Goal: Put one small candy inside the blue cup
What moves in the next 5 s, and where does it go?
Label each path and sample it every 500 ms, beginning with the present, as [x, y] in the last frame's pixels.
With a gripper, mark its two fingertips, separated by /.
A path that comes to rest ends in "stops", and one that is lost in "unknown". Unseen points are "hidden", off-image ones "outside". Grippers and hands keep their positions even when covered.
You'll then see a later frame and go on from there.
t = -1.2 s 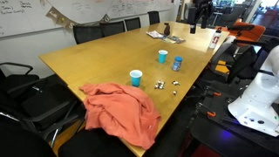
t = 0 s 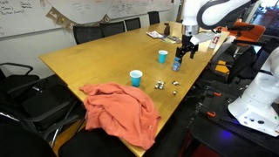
small wrapped candy: [174, 92] [174, 92] [174, 92] [174, 92] [174, 92] [174, 92] [174, 92] [174, 92] [171, 87] [164, 76] [157, 65]
gripper: [191, 58]/[180, 62] [194, 70]/[184, 74] [192, 72]/[181, 75] [185, 82]/[175, 83] [184, 87]/[174, 88] [183, 89]/[174, 90] [181, 91]/[173, 92] [178, 93]/[176, 93] [170, 86]/[168, 86] [159, 70]/[157, 70] [159, 66]/[156, 65]

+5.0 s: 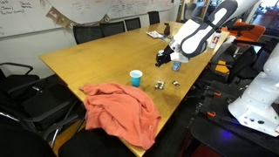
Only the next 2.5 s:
small wrapped candy: [157, 65] [152, 66] [141, 71] hidden hidden hidden
gripper: [159, 66]/[156, 65] [154, 66]/[152, 65] [142, 71]/[140, 70] [137, 71]/[135, 71] [140, 71]/[133, 70] [149, 59]/[139, 57]

